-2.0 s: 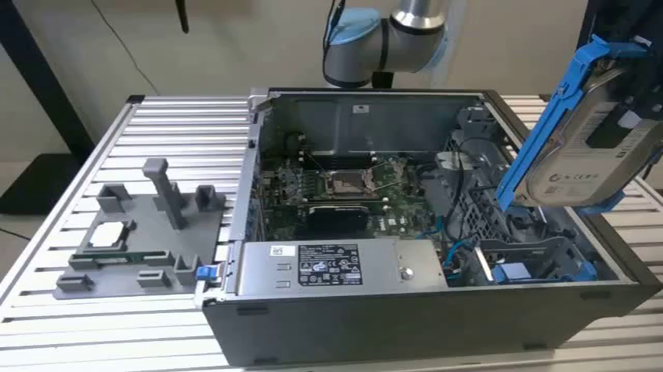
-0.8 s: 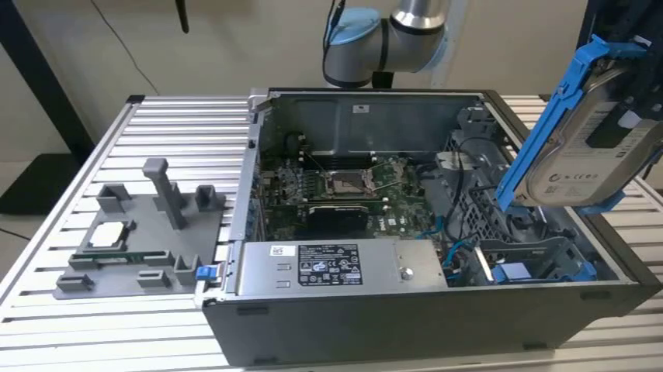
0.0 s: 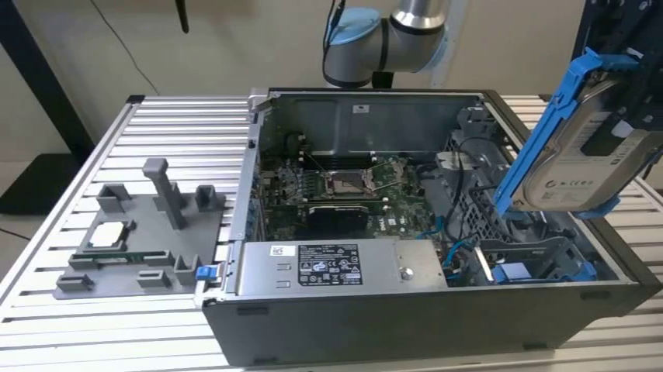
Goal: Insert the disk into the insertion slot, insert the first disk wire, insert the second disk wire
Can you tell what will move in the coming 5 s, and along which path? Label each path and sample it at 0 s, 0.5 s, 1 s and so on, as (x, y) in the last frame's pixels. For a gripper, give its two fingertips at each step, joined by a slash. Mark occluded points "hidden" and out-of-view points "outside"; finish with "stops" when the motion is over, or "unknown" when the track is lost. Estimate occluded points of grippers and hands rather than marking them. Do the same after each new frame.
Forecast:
hard disk in blue caddy: (581, 141) (581, 149) (581, 157) (580, 164) (576, 168) (573, 173) (569, 178) (565, 184) (562, 189) (558, 195) (555, 200)
gripper: (583, 144)/(583, 144) (584, 151)/(584, 151) (585, 159)/(585, 159) (582, 166)/(582, 166) (581, 167)/(581, 167) (577, 173)/(577, 173) (573, 179)/(573, 179) (570, 185)/(570, 185) (568, 189)/(568, 189) (565, 195)/(565, 195) (562, 200)/(562, 200)

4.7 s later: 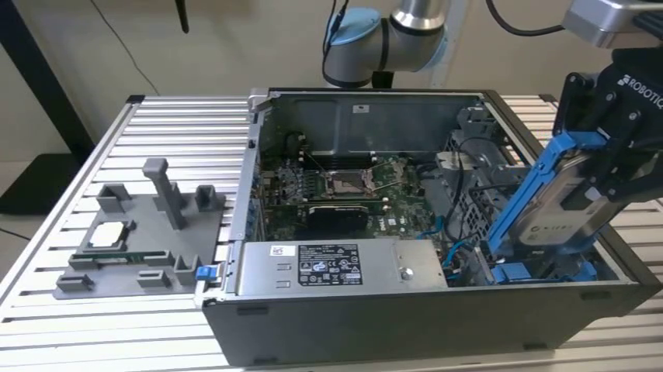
hard disk in blue caddy: (556, 197) (554, 201) (551, 205) (548, 209) (545, 214) (541, 219) (540, 222) (538, 224) (537, 227) (536, 230) (534, 233)
gripper: (563, 197)/(563, 197) (560, 201)/(560, 201) (558, 204)/(558, 204) (556, 208)/(556, 208) (552, 212)/(552, 212) (547, 218)/(547, 218) (545, 221)/(545, 221) (544, 221)/(544, 221) (530, 184)/(576, 249) stops

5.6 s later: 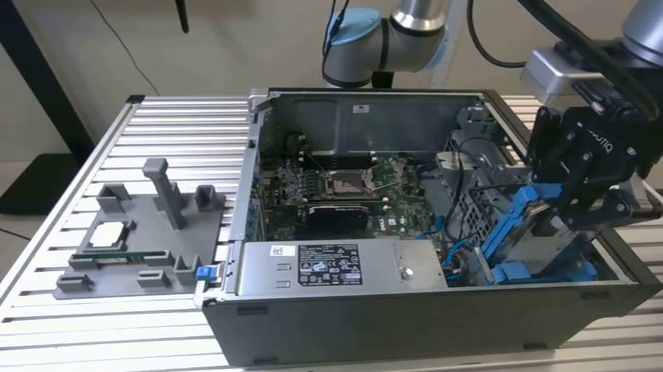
hard disk in blue caddy: (532, 237) (528, 247) (523, 257) (519, 267) stops
gripper: (522, 182)/(562, 248) (520, 181)/(560, 247) (519, 178)/(558, 243) (518, 172)/(555, 236) (514, 163)/(547, 227) (510, 153)/(539, 217) (512, 146)/(538, 210) (514, 147)/(539, 212) (517, 182)/(517, 182) stops

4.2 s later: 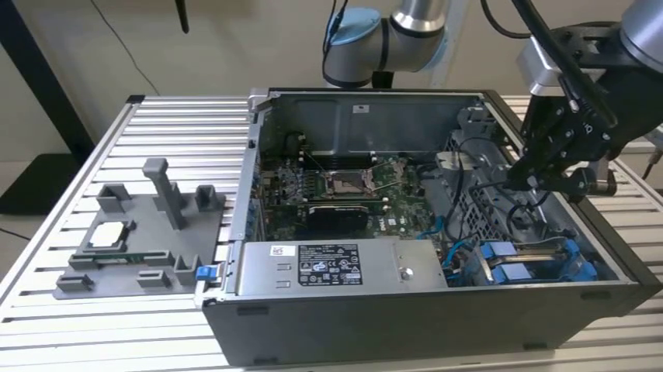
black disk wire: (491, 186) (491, 186) (491, 187) (491, 187) (491, 188) (493, 190) (496, 192) (501, 196) (505, 197) (508, 197) (512, 196)
gripper: (517, 181)/(517, 181) (516, 182)/(516, 182) (515, 184)/(515, 184) (515, 185)/(515, 185) (516, 185)/(516, 185) (517, 187)/(517, 187) (525, 199)/(525, 199) (534, 209)/(534, 209) (543, 215)/(543, 215) (546, 218)/(546, 218) (548, 221)/(548, 221)

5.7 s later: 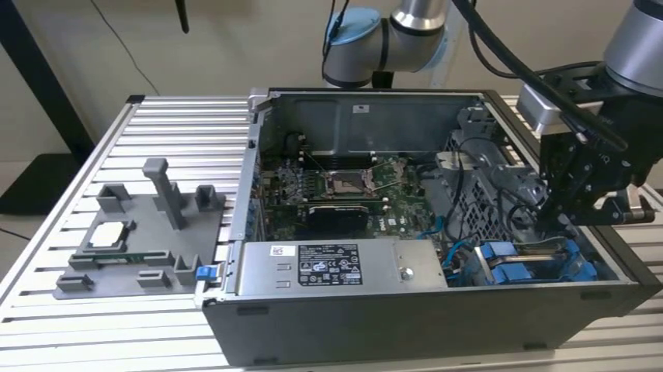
gripper: (549, 223)/(549, 223) (550, 225)/(550, 225) (552, 230)/(552, 230) (556, 235)/(556, 235) (556, 235)/(556, 235) (554, 237)/(554, 237) stops

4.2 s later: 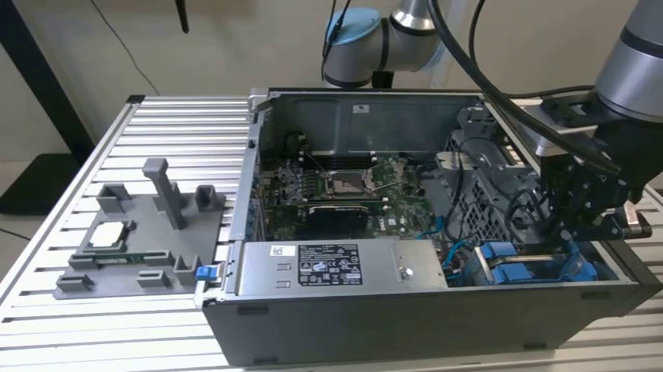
gripper: (552, 240)/(552, 240) (551, 240)/(551, 240) (550, 239)/(550, 239) (549, 238)/(549, 238) (549, 238)/(549, 238) (548, 239)/(548, 239) (547, 241)/(547, 241) (532, 207)/(574, 266) (539, 197)/(584, 255) (544, 190)/(590, 249) (544, 189)/(591, 248)

